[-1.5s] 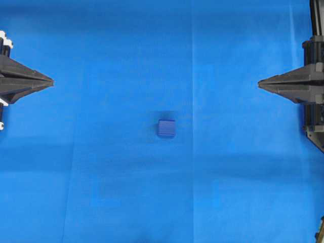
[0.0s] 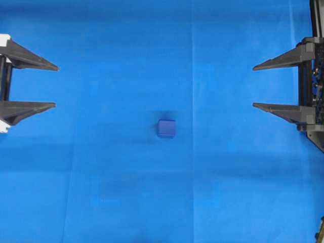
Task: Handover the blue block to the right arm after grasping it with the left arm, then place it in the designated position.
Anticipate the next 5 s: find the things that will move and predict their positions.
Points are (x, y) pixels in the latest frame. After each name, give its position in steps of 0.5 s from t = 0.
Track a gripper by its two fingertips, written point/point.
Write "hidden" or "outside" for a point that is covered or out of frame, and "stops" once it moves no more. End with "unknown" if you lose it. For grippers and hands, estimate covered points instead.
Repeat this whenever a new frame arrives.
robot's left gripper: (59, 64)/(53, 110) (119, 68)/(117, 112) (184, 71)/(184, 115) (190, 81)/(190, 123) (183, 101)/(185, 139) (178, 105)/(179, 143) (178, 105)/(179, 143) (178, 105)/(179, 143) (177, 107)/(177, 144) (171, 114)/(172, 147) (170, 118)/(171, 149)

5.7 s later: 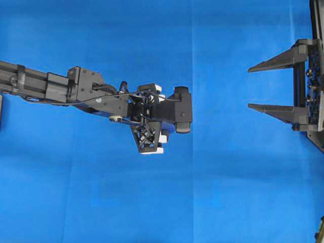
blue block: (167, 128) (165, 123) (161, 111) (160, 109) (160, 109) (162, 108) (156, 102) (150, 99) stops
robot's left gripper: (170, 123)/(170, 140) (171, 119)/(172, 137) (169, 105)/(169, 127) (168, 104)/(168, 126) (169, 103)/(169, 125) (170, 103)/(170, 125) (168, 96)/(167, 119) (160, 92)/(159, 116) stops
robot's right gripper: (251, 111)/(249, 67) (251, 110)/(249, 67) (251, 110)/(249, 67) (251, 110)/(249, 67) (251, 110)/(249, 67) (251, 111)/(249, 67) (253, 109)/(250, 66) (253, 109)/(251, 65) (252, 114)/(252, 68) (251, 113)/(255, 78) (250, 113)/(257, 89)

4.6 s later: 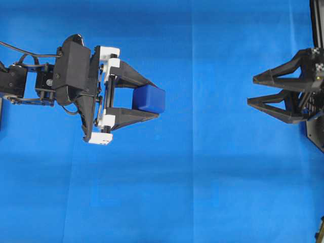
robot's right gripper: (250, 113)/(255, 82) (250, 113)/(257, 89) (250, 113)/(257, 90) (250, 113)/(257, 90) (250, 113)/(257, 90) (241, 114)/(246, 90) (199, 118)/(194, 94) (158, 121)/(147, 97) (152, 121)/(140, 98) (150, 113)/(142, 100) (149, 113)/(142, 100)

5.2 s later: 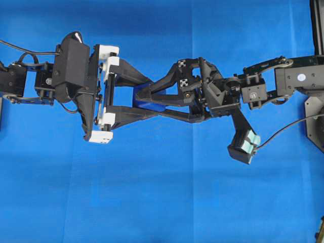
blue block: (149, 98) (150, 97) (175, 98) (193, 98) (210, 98) (221, 97) (223, 96) (225, 94) (227, 95) (230, 96) (234, 98)
robot's left gripper: (160, 90)/(159, 114) (161, 82)/(158, 128) stops
robot's right gripper: (150, 112)/(142, 99) (150, 112)/(142, 99) (176, 113)/(169, 99) (214, 107)/(210, 91) (216, 109)/(212, 92) (220, 113)/(217, 86) (221, 110)/(219, 84) (221, 110)/(219, 84) (221, 110)/(219, 84) (221, 110)/(219, 84) (224, 110)/(224, 86)

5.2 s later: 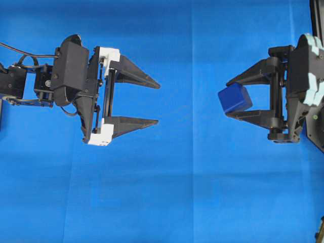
blue block: (235, 98) (232, 100) (229, 102) (211, 107) (178, 119) (163, 127) (160, 128) (160, 129) (164, 129) (168, 129) (168, 129)
robot's right gripper: (227, 113)/(228, 90) (227, 113)/(228, 90) (227, 114)/(228, 91) (202, 122)/(202, 100) (169, 135)/(169, 117) (155, 142)/(155, 125) (153, 141)/(153, 124) (152, 142)/(152, 125) (152, 144)/(153, 117) (166, 137)/(167, 104) (198, 121)/(199, 84)

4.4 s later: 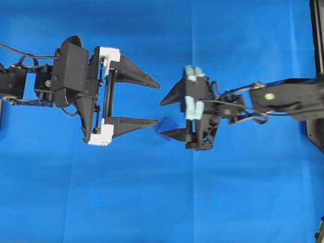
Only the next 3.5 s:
robot's right gripper: (161, 139)/(162, 108) (190, 124)/(191, 88) (212, 116)/(212, 78) (212, 121)/(209, 81) stops

